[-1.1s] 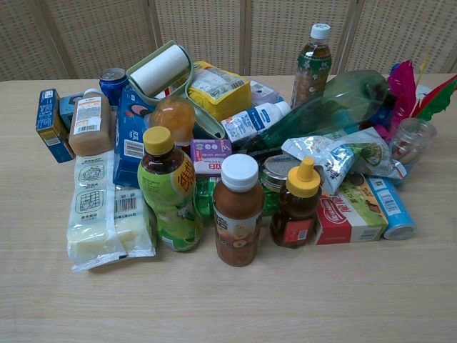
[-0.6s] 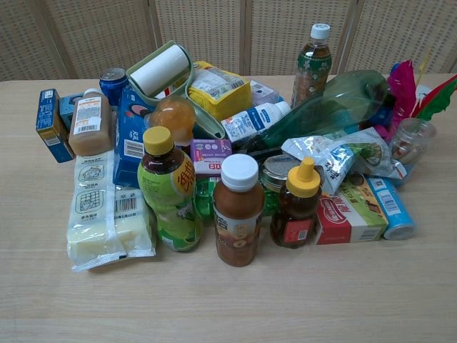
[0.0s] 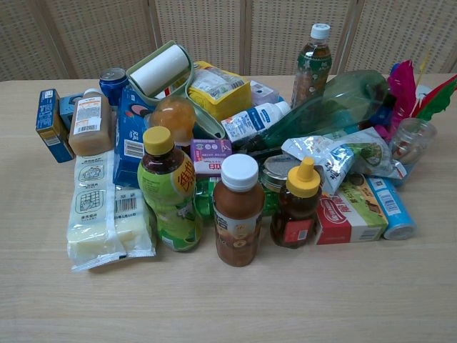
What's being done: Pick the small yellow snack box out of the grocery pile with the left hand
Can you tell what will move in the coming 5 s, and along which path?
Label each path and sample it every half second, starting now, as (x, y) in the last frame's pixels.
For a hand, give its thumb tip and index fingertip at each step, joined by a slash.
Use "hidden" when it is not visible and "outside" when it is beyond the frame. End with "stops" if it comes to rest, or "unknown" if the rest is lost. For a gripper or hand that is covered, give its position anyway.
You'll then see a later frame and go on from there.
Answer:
small yellow and blue snack box: (55, 126) (55, 126) (54, 127) (53, 130) (55, 129) (57, 138) (59, 155) (59, 156) (59, 154) (46, 178) (26, 220)
left five-fingered robot hand: outside outside (8, 162)/(35, 110) (4, 170)/(35, 115) (16, 166)/(44, 113) (14, 179)/(49, 121) (1, 202)/(51, 136) (14, 178)/(58, 115) (26, 175)/(63, 119) (19, 185)/(52, 127) (3, 200)/(34, 136)

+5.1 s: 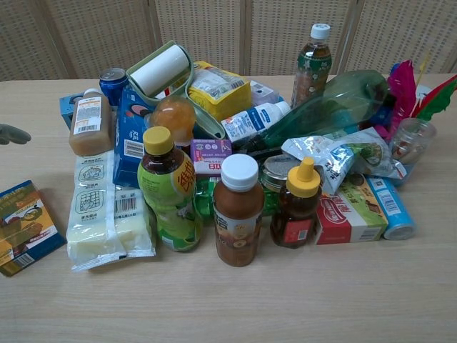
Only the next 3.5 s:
small yellow and blue snack box: (22, 228) (22, 228) (22, 228) (22, 226) (23, 225) (20, 201) (1, 146) hidden
left five-fingered robot hand: (0, 204)/(30, 138) (0, 227)/(38, 164) (0, 246)/(39, 185) (0, 243)/(53, 180) (0, 243)/(58, 188) (0, 214)/(36, 168) (0, 161)/(1, 113) outside

